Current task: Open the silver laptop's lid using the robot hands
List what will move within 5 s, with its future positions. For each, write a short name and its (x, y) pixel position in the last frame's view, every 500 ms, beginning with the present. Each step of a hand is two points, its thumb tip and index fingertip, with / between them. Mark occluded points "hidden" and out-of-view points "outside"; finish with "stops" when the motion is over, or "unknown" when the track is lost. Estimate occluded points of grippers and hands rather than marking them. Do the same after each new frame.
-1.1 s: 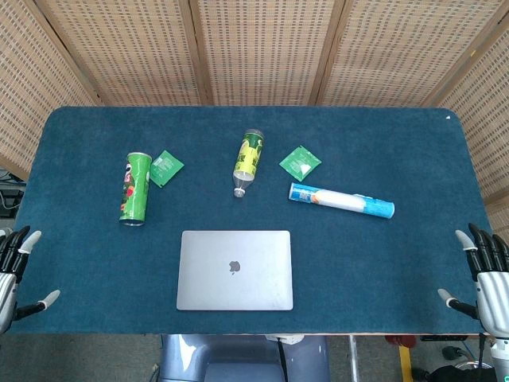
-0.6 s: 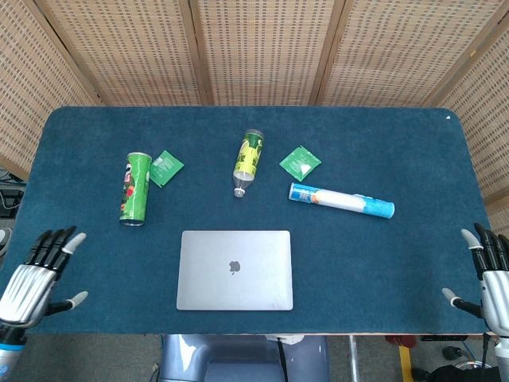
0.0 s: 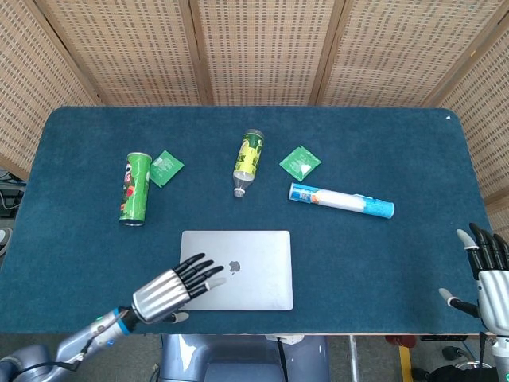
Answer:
silver laptop: (235, 270) (235, 270) (235, 270) (235, 270) (237, 265) (240, 247) (240, 236) (239, 233) (237, 233) stops
left robot hand: (188, 315)/(225, 280) (224, 314)/(264, 283) (231, 316)/(273, 286) (233, 314)/(274, 285) (237, 307)/(272, 281) (242, 285)/(275, 260) (245, 257)/(273, 228) (243, 244)/(269, 213) (236, 239)/(261, 205) (232, 235)/(256, 198) (219, 215)/(239, 179)
right robot hand: (440, 290)/(457, 231) (438, 289)/(455, 230) (439, 289)/(456, 230) (440, 289)/(457, 230) (439, 289)/(457, 230) (433, 290)/(448, 230) (405, 290)/(401, 233) (340, 281)/(322, 253) (303, 276)/(288, 256) (297, 276)/(284, 259) (296, 271)/(281, 257)

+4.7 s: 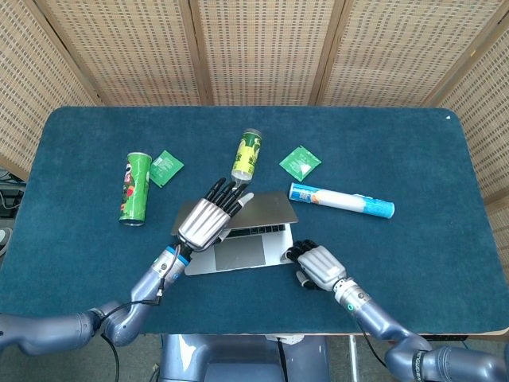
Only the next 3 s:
silver laptop: (235, 232) (235, 230) (235, 219) (235, 213) stops
plastic bottle with yellow-green label: (246, 161) (242, 159) (236, 158) stops
left robot hand: (231, 230)/(253, 194) (212, 205)/(229, 169) (186, 178)/(197, 139) (177, 166)/(190, 128) (177, 166)/(192, 128) (153, 180)/(163, 130) (97, 232)/(87, 174)
right robot hand: (297, 272)/(282, 258) (295, 270)/(281, 257) (297, 270)/(282, 257) (297, 269)/(282, 257) (294, 267)/(279, 253) (307, 250)/(292, 229) (370, 252)/(366, 209)

